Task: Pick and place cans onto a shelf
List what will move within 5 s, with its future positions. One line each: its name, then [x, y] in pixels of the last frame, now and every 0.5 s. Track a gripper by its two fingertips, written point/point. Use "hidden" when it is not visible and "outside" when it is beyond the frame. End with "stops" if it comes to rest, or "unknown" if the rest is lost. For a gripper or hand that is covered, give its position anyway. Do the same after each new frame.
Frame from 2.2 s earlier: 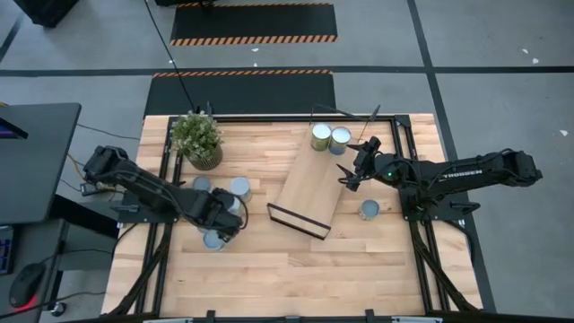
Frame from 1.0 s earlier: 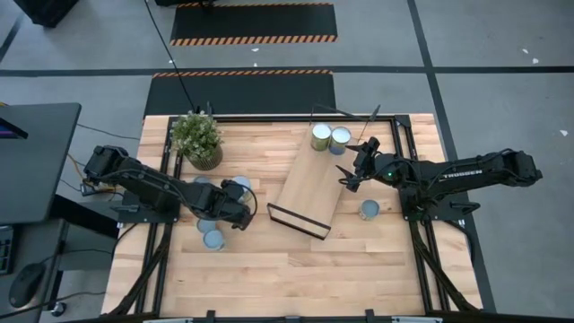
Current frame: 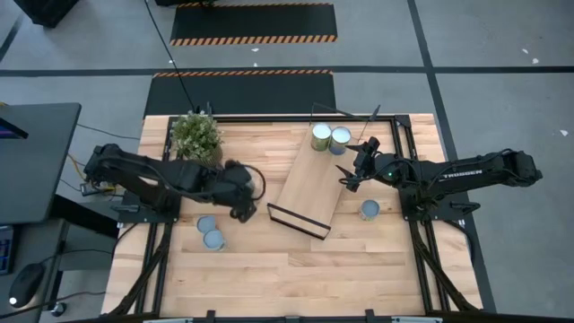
silver tin can: [248, 189] [295, 170] [306, 156] hidden [309, 155] stops
robot's left gripper: [241, 182]/[254, 198] [284, 160]/[297, 174] [297, 140]/[310, 151] [299, 146]/[310, 159] [302, 148]/[313, 163] [313, 140]/[320, 158] [302, 144]/[304, 165] [299, 136]/[302, 155] [293, 143]/[296, 163] [254, 167]/[261, 184] [224, 194]/[234, 209]

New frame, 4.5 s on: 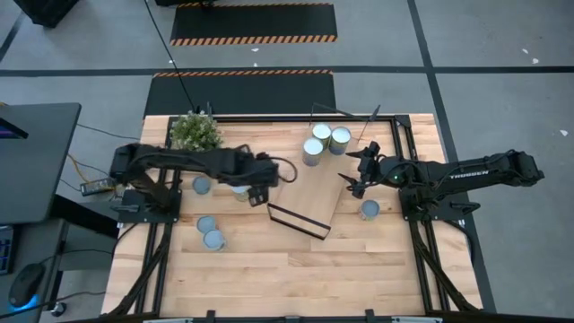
tin can with yellowish label: [241, 188] hidden hidden hidden [260, 184] stops
robot's left gripper: [254, 167]/[261, 184] [224, 194]/[234, 209] [226, 191]/[237, 204] [235, 183]/[246, 196] [250, 175]/[261, 188] [251, 174]/[260, 188] [250, 179]/[259, 193] [245, 180]/[255, 194] [246, 179]/[256, 192] [246, 181]/[258, 196] [245, 182]/[259, 198]

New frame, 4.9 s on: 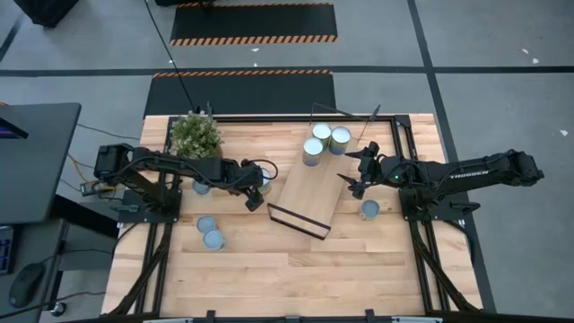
tin can with yellowish label: [262, 182] [262, 182] [262, 181] [263, 180] [263, 180] [264, 179] [266, 175] [275, 170] [286, 168] [295, 170] [302, 173]
robot's left gripper: [246, 181]/[259, 197] [242, 181]/[255, 197] [245, 177]/[257, 194] [252, 173]/[265, 190] [259, 172]/[271, 190] [262, 171]/[272, 185] [264, 166]/[274, 180] [275, 158]/[284, 174] [285, 158]/[294, 175] [295, 157]/[304, 175] [303, 160]/[312, 177]
robot's right gripper: [338, 174]/[345, 155] [338, 174]/[345, 155] [338, 174]/[345, 155] [338, 174]/[344, 154] [337, 174]/[344, 155] [337, 174]/[343, 155] [337, 175]/[344, 155] [337, 175]/[344, 156] [335, 181]/[341, 160] stops

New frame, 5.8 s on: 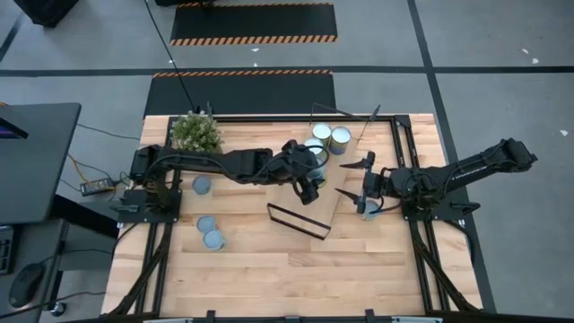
tin can with yellowish label: [315, 174] [316, 172] [317, 174] [318, 180] [318, 184] [319, 183] [320, 183] [323, 182] [327, 180] [338, 176] [346, 171]
robot's left gripper: [316, 160]/[324, 179] [317, 160]/[323, 179] [321, 162]/[323, 183] [326, 174]/[324, 196] [327, 177]/[323, 199] [325, 175]/[323, 200] [325, 171]/[324, 196] [322, 166]/[325, 190] [323, 166]/[326, 191] [321, 169]/[324, 195] [309, 146]/[319, 167]
robot's right gripper: [335, 188]/[340, 166] [328, 191]/[332, 168] [322, 186]/[327, 164] [311, 191]/[315, 168] [309, 193]/[312, 172] [309, 193]/[311, 173] [310, 193]/[312, 173] [310, 190]/[313, 170] [321, 189]/[324, 169] [330, 185]/[334, 167] [334, 181]/[339, 163]

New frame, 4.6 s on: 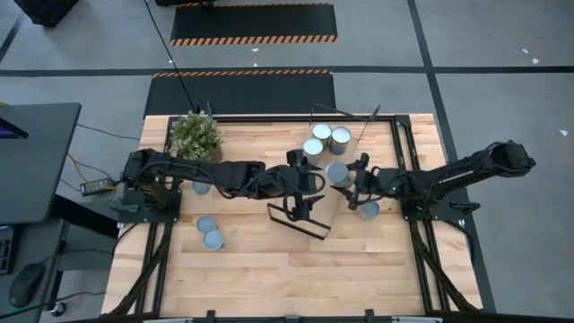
tin can with yellowish label: [340, 175] [347, 170] [343, 167] [340, 164] stops
robot's left gripper: [321, 167]/[324, 193] [311, 146]/[320, 167] [317, 145]/[326, 166] [317, 142]/[326, 163] [317, 142]/[326, 163] [316, 143]/[326, 164] [316, 143]/[326, 164] [316, 144]/[325, 165] [314, 152]/[323, 172] [314, 155]/[322, 175] [308, 154]/[317, 174]
robot's right gripper: [331, 185]/[335, 167] [335, 179]/[340, 162] [332, 177]/[338, 160] [329, 174]/[335, 158] [326, 173]/[332, 157] [324, 172]/[331, 157] [326, 172]/[334, 155] [325, 171]/[334, 154] [325, 170]/[333, 152] [326, 168]/[334, 150] [324, 167]/[331, 147]

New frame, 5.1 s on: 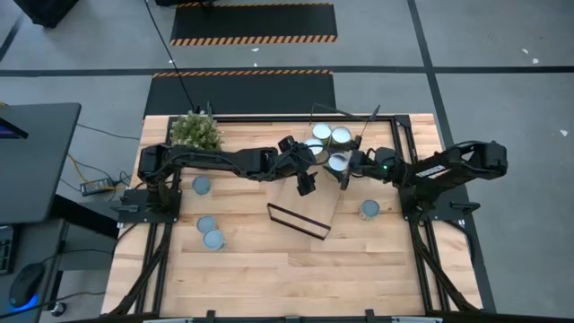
robot's left gripper: [308, 154]/[317, 173] [307, 154]/[316, 173] [304, 155]/[313, 174] [304, 155]/[313, 174] [304, 154]/[313, 173] [292, 140]/[303, 158] [294, 138]/[306, 154] [303, 149]/[312, 170] [283, 187]/[293, 208] [221, 242]/[236, 260] [189, 248]/[205, 265]
robot's right gripper: [322, 166]/[328, 146] [322, 172]/[327, 150] [329, 178]/[335, 158] [334, 164]/[342, 146] [329, 166]/[338, 148] [331, 167]/[342, 149] [330, 169]/[341, 151] [329, 174]/[340, 155] [328, 176]/[340, 157] stops

